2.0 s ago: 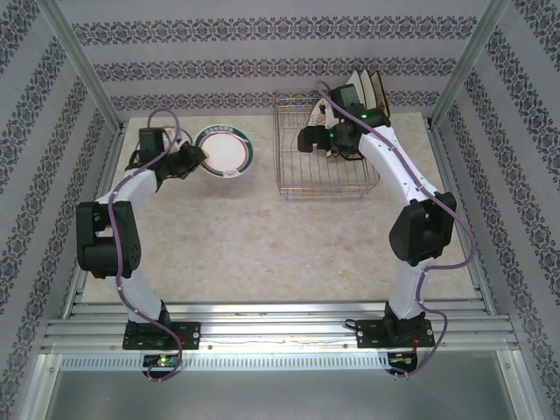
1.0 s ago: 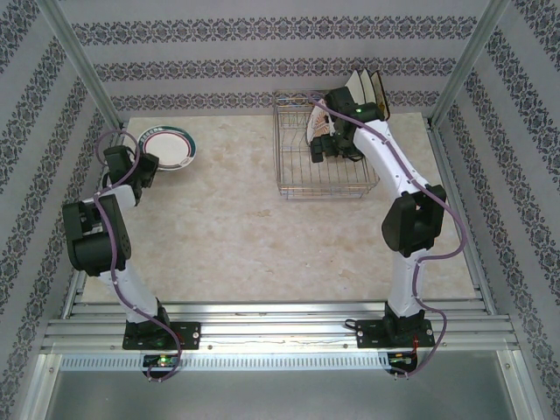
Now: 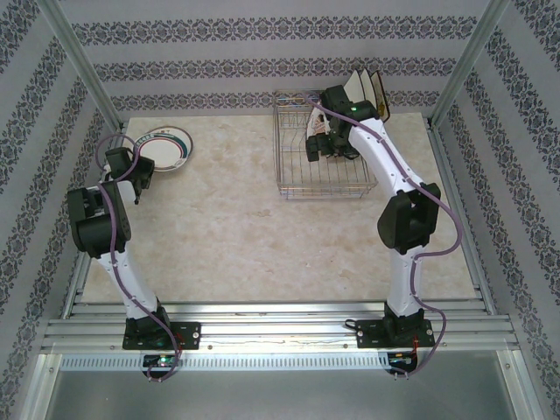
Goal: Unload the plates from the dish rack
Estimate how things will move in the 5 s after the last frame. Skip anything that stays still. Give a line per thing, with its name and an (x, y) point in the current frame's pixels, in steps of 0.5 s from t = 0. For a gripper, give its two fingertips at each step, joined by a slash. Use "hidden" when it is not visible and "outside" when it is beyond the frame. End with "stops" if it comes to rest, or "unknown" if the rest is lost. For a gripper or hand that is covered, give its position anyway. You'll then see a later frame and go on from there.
round plate with orange sunburst: (320, 123) (320, 123) (320, 123) (320, 123) (320, 123) (320, 123) (320, 123) (319, 124) (314, 127) (310, 129) (294, 137)
robot's left gripper: (149, 164)/(149, 163) (150, 163)/(152, 158) (146, 170)/(155, 159) (145, 167)/(168, 155) (176, 156)/(207, 152) (187, 167)/(216, 164) (187, 166)/(216, 164) (186, 166)/(215, 164) (186, 176)/(215, 174) stops
robot's right gripper: (317, 156)/(347, 152) (313, 146)/(343, 141) (315, 143)/(345, 141) (314, 150)/(343, 150) (314, 129)/(343, 129) (309, 123)/(335, 123) (309, 122)/(330, 124) (319, 122)/(323, 122) (325, 121)/(327, 121) (335, 119)/(337, 119) (300, 149)/(302, 150)

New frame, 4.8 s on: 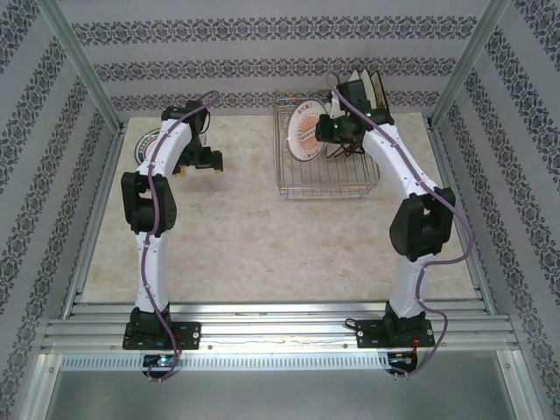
round plate with orange sunburst: (307, 130) (275, 148) (267, 152) (261, 147) (255, 146) (249, 146) (236, 145) (200, 141) (168, 140) (164, 143) (160, 147)
robot's left gripper: (185, 175)/(214, 173) (187, 173)/(216, 171) (202, 167)/(228, 160) (225, 156)/(241, 143) (240, 148)/(242, 146) (241, 147)/(241, 146) (221, 148)/(222, 147) (185, 146)/(185, 145) (151, 149)/(152, 148) (150, 157)/(150, 156) (148, 155)/(148, 153)
robot's right gripper: (320, 133)/(321, 133) (285, 157)/(285, 158) (281, 157)/(282, 158) (277, 153)/(277, 153) (270, 151)/(270, 152) (266, 144)/(279, 156) (302, 130)/(332, 133) (334, 152)/(366, 147) (333, 155)/(365, 150) (327, 156)/(359, 151) (325, 157)/(356, 152)

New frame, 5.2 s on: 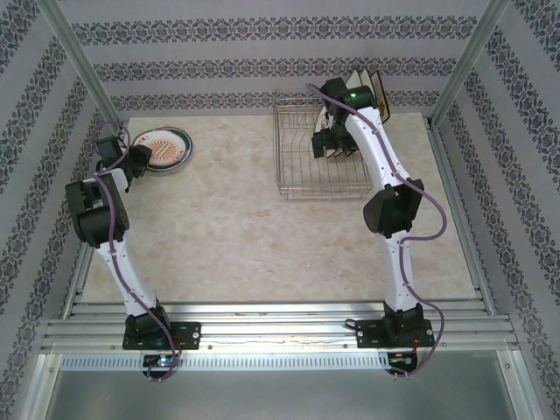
round plate with red characters: (330, 123) (330, 123) (330, 123) (330, 123) (330, 123) (330, 123) (327, 122) (326, 120) (330, 113) (327, 108) (306, 126)
robot's left gripper: (147, 156)/(148, 152) (140, 163)/(145, 155) (134, 166)/(147, 156) (139, 157)/(169, 150) (175, 152)/(206, 152) (176, 155)/(207, 155) (173, 154)/(204, 154) (171, 154)/(202, 154) (171, 154)/(202, 154) (173, 159)/(203, 158) (175, 162)/(205, 161)
robot's right gripper: (324, 155)/(355, 151) (324, 156)/(355, 152) (324, 157)/(355, 153) (325, 154)/(357, 150) (315, 124)/(346, 121) (322, 116)/(351, 116) (319, 117)/(341, 120) (329, 118)/(331, 118) (334, 111)/(337, 111) (334, 97)/(337, 97) (318, 128)/(321, 129)

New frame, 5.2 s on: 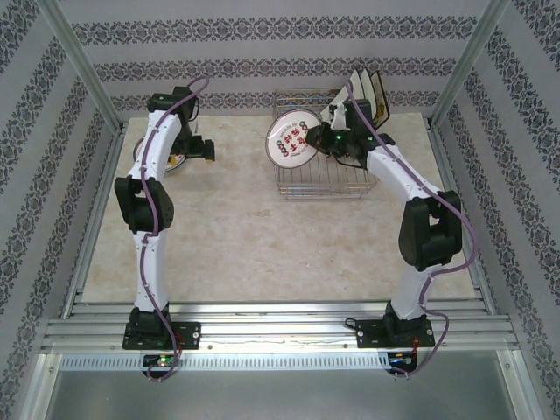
round plate with red characters: (294, 138) (281, 150) (277, 143) (266, 139) (263, 137) (261, 134) (258, 132) (254, 135) (218, 139) (173, 146) (162, 150)
robot's left gripper: (176, 164)/(206, 162) (181, 162)/(210, 158) (218, 149)/(233, 133) (231, 139)/(238, 125) (239, 137)/(243, 129) (242, 134)/(243, 133) (242, 132)/(243, 131) (238, 135)/(238, 134) (194, 143)/(194, 142) (157, 154)/(157, 153) (147, 163)/(147, 162)
robot's right gripper: (305, 139)/(306, 140) (293, 151)/(294, 152) (290, 143)/(291, 145) (279, 140)/(280, 141) (270, 138)/(270, 139) (269, 135)/(271, 141) (274, 133)/(287, 149) (312, 128)/(343, 133) (345, 156)/(378, 154) (347, 160)/(380, 158) (349, 155)/(382, 154)

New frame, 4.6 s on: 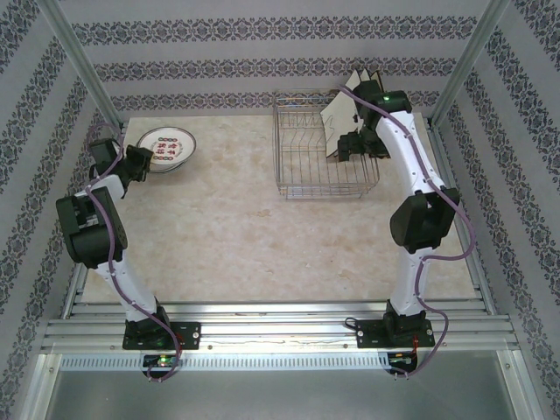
robot's left gripper: (152, 155)/(152, 153) (147, 164)/(147, 163) (145, 159)/(145, 158) (145, 161)/(147, 153) (145, 170)/(151, 157) (137, 177)/(158, 158) (157, 152)/(188, 144) (179, 155)/(210, 152) (179, 157)/(210, 155) stops
robot's right gripper: (349, 159)/(381, 158) (348, 155)/(381, 154) (344, 156)/(376, 156) (342, 156)/(374, 156) (341, 160)/(372, 159) (343, 156)/(374, 156) (344, 119)/(377, 120) (342, 112)/(373, 112) (339, 108)/(368, 110) (343, 108)/(358, 110) (349, 108)/(353, 109)

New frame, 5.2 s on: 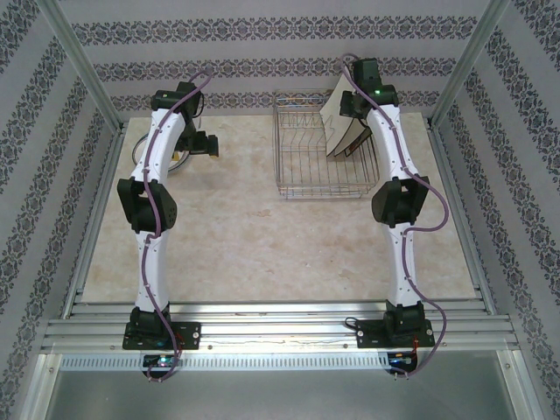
white square plate: (339, 112) (339, 113) (343, 114) (349, 108) (356, 98) (349, 107) (331, 121) (313, 135) (297, 140) (282, 144) (274, 136)
robot's left gripper: (179, 159)/(210, 157) (178, 159)/(208, 157) (178, 160)/(208, 159) (177, 169)/(207, 169) (176, 170)/(206, 170) (178, 170)/(209, 170) (178, 175)/(209, 173) (179, 170)/(211, 168) (222, 173)/(243, 160) (243, 148)/(253, 133) (247, 149)/(252, 139)
robot's right gripper: (352, 108)/(354, 109) (352, 109)/(354, 109) (356, 111)/(358, 111) (363, 103)/(365, 104) (372, 93)/(374, 94) (374, 110)/(375, 111) (349, 147)/(349, 148) (339, 151)/(339, 153) (327, 150)/(328, 152) (312, 152)/(312, 153) (305, 144)/(305, 145)

